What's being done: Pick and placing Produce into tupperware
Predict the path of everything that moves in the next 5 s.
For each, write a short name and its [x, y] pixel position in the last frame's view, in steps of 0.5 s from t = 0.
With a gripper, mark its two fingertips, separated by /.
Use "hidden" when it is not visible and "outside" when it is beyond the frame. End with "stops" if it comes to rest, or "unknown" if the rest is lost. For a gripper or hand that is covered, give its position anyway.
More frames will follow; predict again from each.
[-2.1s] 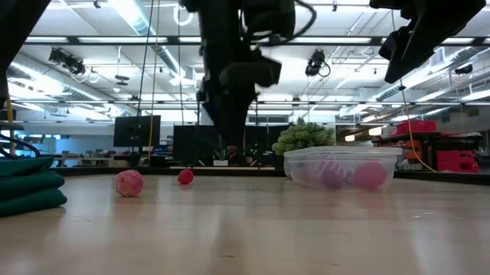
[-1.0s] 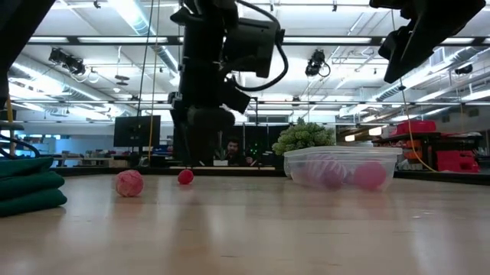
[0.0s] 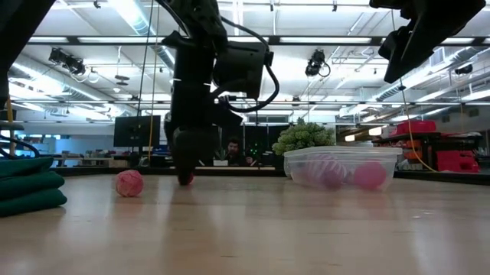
small red berry: [185, 177] [185, 177] [189, 178] [291, 154] [311, 142] [321, 149] [318, 171] stops
wrinkled pink produce ball: [129, 183] [129, 183] [129, 183] [129, 183] [129, 183] [129, 183] [129, 183] [129, 183] [130, 185] [158, 181] [253, 138]
striped purple onion: [324, 170] [324, 170] [324, 170] [327, 170] [332, 170] [338, 170] [343, 170] stops
smooth round red fruit: [370, 176] [370, 176] [370, 176] [371, 176] [378, 176] [382, 176] stops
small dark purple fruit: [332, 179] [332, 179] [332, 179] [335, 178] [350, 178] [361, 178] stops
robot's left gripper: [180, 175]/[185, 188] [184, 180]/[190, 188] [186, 183]/[189, 187] [287, 156]/[296, 155] [324, 131]/[334, 127] [317, 146]/[332, 141] [259, 132]/[270, 117] [144, 137]/[140, 137] [123, 182]/[129, 190] [138, 194]/[142, 197] [307, 120]/[316, 113]

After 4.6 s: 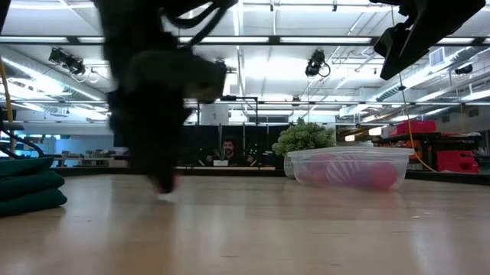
wrinkled pink produce ball: [165, 180] [275, 127] [326, 131] [342, 165] [349, 178] stops
robot's left gripper: [160, 190]/[166, 191] [321, 107]/[329, 100] [329, 135]/[338, 129] [279, 113]/[287, 105] [169, 39]/[171, 35] [145, 32]/[143, 19] [143, 79]/[139, 68] [137, 95]/[134, 86] [133, 68]/[128, 56] [129, 66]/[124, 53] [127, 82]/[123, 72]
robot's right gripper: [403, 59]/[384, 77] [403, 59]/[384, 77] [402, 59]/[382, 76] [400, 57]/[382, 76] [400, 4]/[379, 24] outside/[412, 17] [433, 24]/[401, 49] [423, 24]/[394, 47] [429, 4]/[398, 30] [430, 4]/[399, 29] [429, 15]/[398, 39]

